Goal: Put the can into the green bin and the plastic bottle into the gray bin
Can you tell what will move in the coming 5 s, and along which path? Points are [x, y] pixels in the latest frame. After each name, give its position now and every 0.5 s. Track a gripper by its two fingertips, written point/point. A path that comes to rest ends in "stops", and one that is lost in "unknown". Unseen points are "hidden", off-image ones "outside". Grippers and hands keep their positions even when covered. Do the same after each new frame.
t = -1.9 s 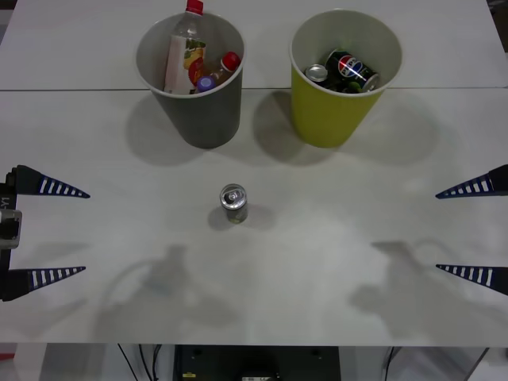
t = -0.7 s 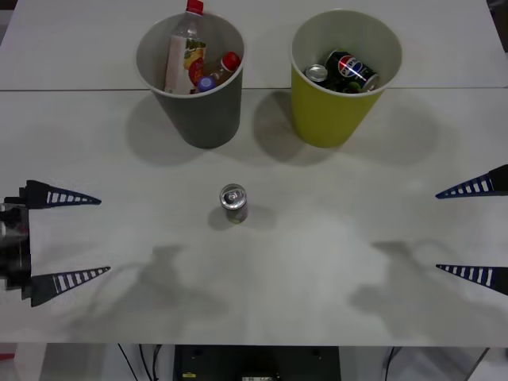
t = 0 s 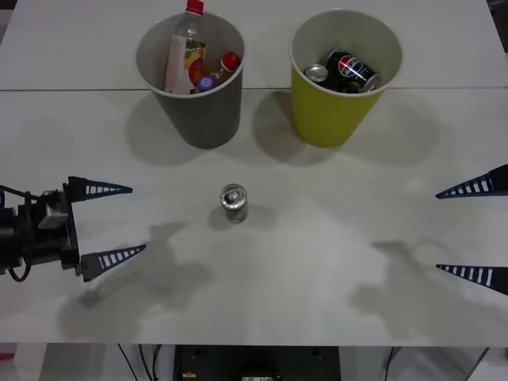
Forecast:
black Pepsi can with lime-green marking: [234, 204] [234, 204] [234, 204] [234, 204] [234, 204] [234, 204] [234, 204] [237, 200] [222, 194] [200, 187] [187, 181]
left gripper: [133, 190]/[146, 245] [151, 193]/[168, 246] [172, 194]/[188, 246] [195, 189]/[213, 237] [214, 182]/[235, 228] [234, 174]/[257, 218] [244, 178]/[260, 209] [246, 187]/[255, 202] [231, 184]/[237, 196] [210, 177]/[215, 189] [200, 169]/[203, 185]

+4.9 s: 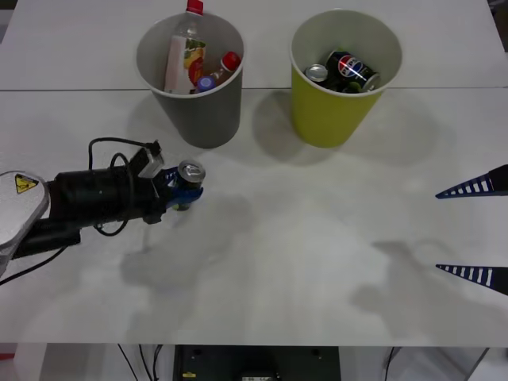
black Pepsi can with lime-green marking: [187, 185] [186, 169] [204, 126] [250, 59] [299, 20] [343, 10] [359, 26] [332, 56] [311, 72] stops
left gripper: [199, 174]/[203, 188] [201, 158]/[204, 175] [220, 113]/[224, 134] [265, 44]/[271, 66] [317, 7]/[324, 23] [364, 0]/[373, 10] [380, 2]/[390, 21] [347, 1]/[372, 24] [280, 0]/[311, 27] [204, 14]/[229, 59] [154, 71]/[168, 141]

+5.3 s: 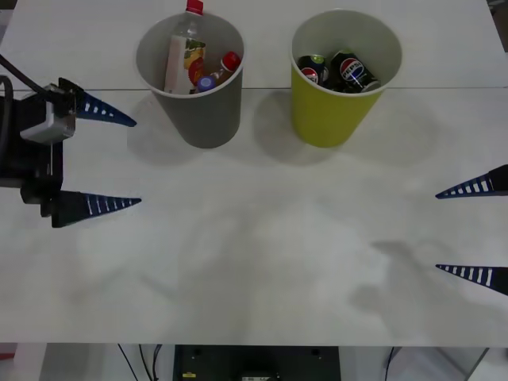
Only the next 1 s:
left gripper: [136, 124]/[142, 200] [127, 165]/[124, 241] [122, 186]/[116, 262]

